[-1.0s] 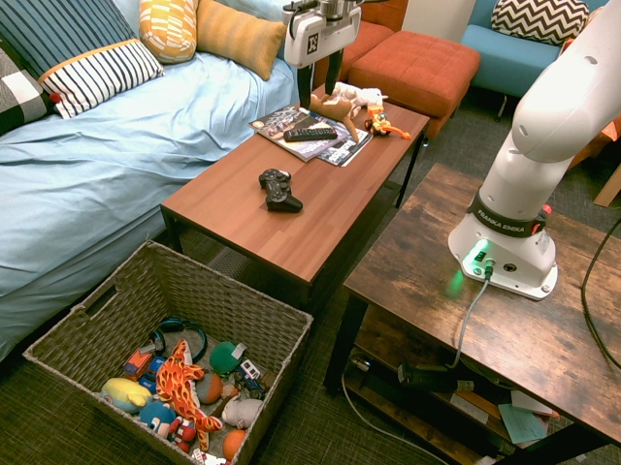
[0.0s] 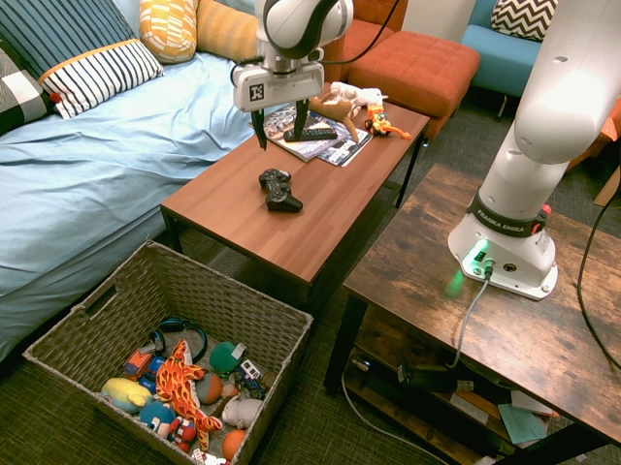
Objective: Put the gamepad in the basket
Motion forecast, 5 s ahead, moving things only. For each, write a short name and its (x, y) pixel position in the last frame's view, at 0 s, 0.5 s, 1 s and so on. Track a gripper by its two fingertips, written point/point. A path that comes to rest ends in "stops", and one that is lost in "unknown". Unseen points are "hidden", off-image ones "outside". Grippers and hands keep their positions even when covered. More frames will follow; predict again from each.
black gamepad: (279, 191) (279, 191) (279, 191) (279, 191) (272, 186) (264, 180) (256, 174) (209, 237) (198, 300) (196, 343) (195, 386)
gripper: (296, 135)/(266, 144) (289, 170)/(261, 179) (293, 180)/(266, 189) (291, 184)/(263, 192) (286, 187)/(266, 193) (287, 165)/(272, 172) (247, 167)/(233, 182) (200, 232)/(188, 251) (193, 295)/(183, 315) (184, 324)/(174, 345) (186, 336)/(176, 356)

